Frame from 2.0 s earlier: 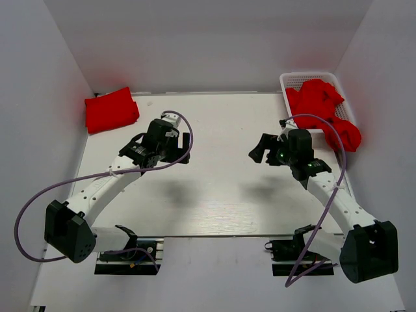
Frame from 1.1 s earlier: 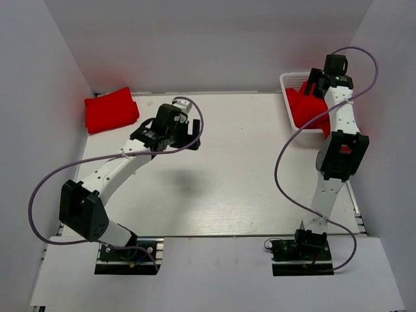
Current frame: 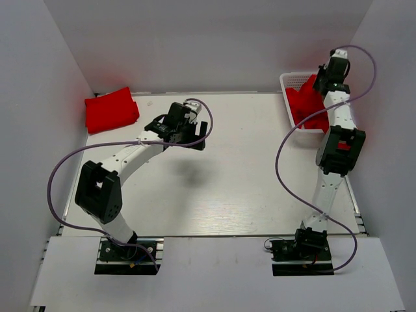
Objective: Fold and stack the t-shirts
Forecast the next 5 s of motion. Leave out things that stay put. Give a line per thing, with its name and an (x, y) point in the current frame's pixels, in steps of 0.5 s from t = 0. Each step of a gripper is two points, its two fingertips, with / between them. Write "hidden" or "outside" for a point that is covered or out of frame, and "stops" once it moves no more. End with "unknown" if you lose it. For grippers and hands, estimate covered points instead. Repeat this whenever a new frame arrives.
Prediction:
red t-shirt: (316, 97) (324, 76) (316, 61) (265, 78) (207, 142) (204, 158) (204, 158) (204, 158) (204, 158) (204, 158) (205, 145)
robot's left gripper: (185, 141)/(204, 146) (183, 136)/(203, 141) (178, 137)/(198, 142) (166, 142)/(188, 144) (150, 150)/(173, 149) (163, 158)/(185, 156) (159, 155)/(181, 151) (165, 169)/(184, 166) (175, 169)/(185, 167) (182, 166)/(182, 166) (166, 140)/(166, 140)
robot's right gripper: (319, 83)/(319, 83) (351, 23)/(351, 23) (343, 1)/(343, 1) (272, 15)/(272, 15) (216, 109)/(216, 109) (209, 153)/(224, 148) (227, 138)/(246, 132) (226, 165)/(242, 159) (214, 174)/(228, 169) (219, 166)/(219, 166) (247, 134)/(247, 134)

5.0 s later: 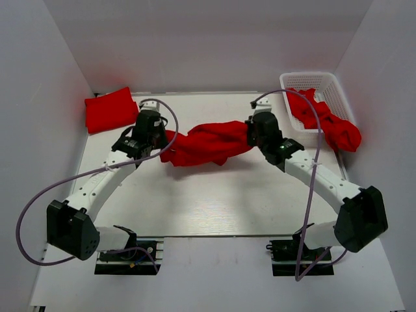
red t-shirt: (205, 144) (211, 118) (219, 108) (222, 125) (219, 157) stops
robot's left gripper: (164, 138)/(164, 138) (146, 97)/(146, 97) (125, 65)/(125, 65) (119, 66)/(119, 66) (176, 117)/(178, 117) (167, 108)/(185, 107) (165, 148)/(185, 146) (182, 208)/(201, 211) (179, 218)/(195, 223) (189, 214)/(189, 214) (187, 211)/(187, 211)
robot's right gripper: (250, 132)/(250, 132) (284, 90)/(284, 90) (314, 64)/(314, 64) (317, 85)/(317, 85) (264, 125)/(264, 125) (246, 108)/(265, 107) (255, 134)/(275, 135) (274, 158)/(294, 163) (280, 159)/(300, 166) (284, 163)/(303, 171) (288, 176)/(307, 185)

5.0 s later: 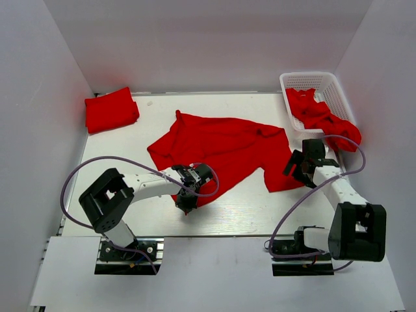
red t-shirt: (218, 155) (218, 155) (218, 155) (242, 140) (232, 129) (235, 127) (249, 174) (247, 179) (232, 166) (221, 156) (217, 152)
robot's left gripper: (187, 211)/(187, 211) (187, 210)/(187, 210) (186, 207)/(186, 207) (189, 141)/(189, 141) (142, 82)/(142, 82) (85, 69)/(85, 69) (64, 83)/(64, 83) (158, 90)/(158, 90) (169, 110)/(169, 110) (160, 97)/(160, 97) (165, 102)/(165, 102)
robot's right gripper: (288, 175)/(307, 184) (286, 174)/(304, 183) (293, 175)/(293, 175) (305, 121)/(305, 121) (353, 64)/(353, 64) outside outside (347, 60)/(347, 60) (282, 95)/(282, 95) (264, 81)/(264, 81) (263, 87)/(263, 87)

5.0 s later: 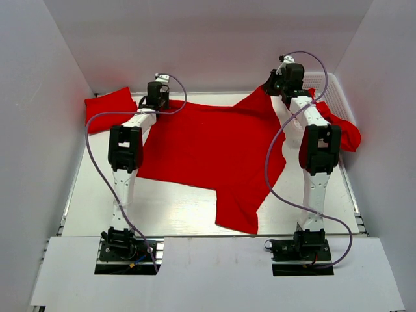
red t-shirt: (216, 152) (216, 154) (216, 159) (216, 161) (216, 161) (216, 161) (217, 157) (219, 150) stops
robot's left gripper: (165, 102)/(165, 102) (162, 109)/(162, 109) (154, 118)/(154, 118) (146, 122)/(159, 127) (141, 108)/(160, 112) (157, 117)/(173, 119) (154, 118)/(170, 119) (154, 109)/(170, 109) (135, 132)/(154, 124) (130, 179)/(148, 167) (137, 176)/(147, 169)
robot's right gripper: (263, 87)/(263, 87) (266, 101)/(266, 101) (265, 132)/(265, 132) (264, 152)/(268, 155) (257, 136)/(273, 143) (250, 134)/(266, 139) (249, 118)/(264, 124) (247, 112)/(262, 115) (247, 132)/(265, 126) (252, 173)/(270, 166) (252, 174)/(271, 169)

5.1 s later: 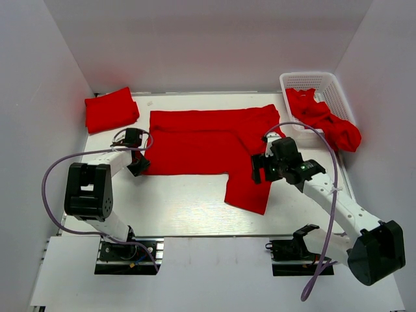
red t-shirt: (219, 149) (219, 149) (219, 149) (219, 149) (218, 145) (217, 140) (216, 136) (215, 132) stops
robot's left gripper: (140, 173)/(145, 170) (143, 170)/(143, 170) (143, 168)/(143, 168) (144, 168)/(144, 168) (146, 169)/(146, 169) (148, 151)/(148, 151) (147, 137)/(147, 137) (147, 131)/(147, 131) (148, 129)/(148, 129) (140, 132)/(156, 122) (148, 122)/(165, 116)
robot's right gripper: (252, 177)/(271, 172) (242, 198)/(259, 191) (237, 209)/(254, 201) (247, 205)/(249, 204) (249, 191)/(249, 191) (251, 154)/(251, 154) (254, 132)/(254, 132) (258, 118)/(258, 118) (255, 107)/(255, 107) (240, 106)/(256, 102) (242, 120)/(260, 119)

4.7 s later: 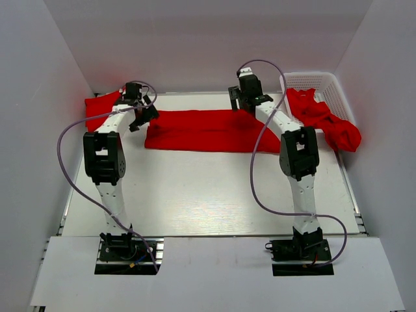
red t-shirt: (214, 130) (213, 133) (207, 141) (200, 162) (200, 169) (202, 168) (203, 162) (208, 152) (211, 146) stops
robot's left gripper: (139, 128)/(155, 119) (156, 122)/(172, 117) (158, 153)/(175, 147) (189, 214)/(205, 209) (204, 195)/(222, 196) (147, 154)/(168, 146) (123, 151)/(141, 139) (139, 164)/(156, 153) (164, 179)/(183, 174) (177, 201)/(197, 200) (183, 201)/(198, 201)
robot's right gripper: (238, 105)/(255, 101) (243, 125)/(261, 126) (242, 128)/(258, 130) (203, 115)/(216, 116) (200, 117)/(213, 117) (205, 117)/(222, 116) (201, 137)/(218, 137) (206, 113)/(222, 115) (212, 127)/(228, 126) (235, 185)/(252, 185) (235, 194)/(250, 195)

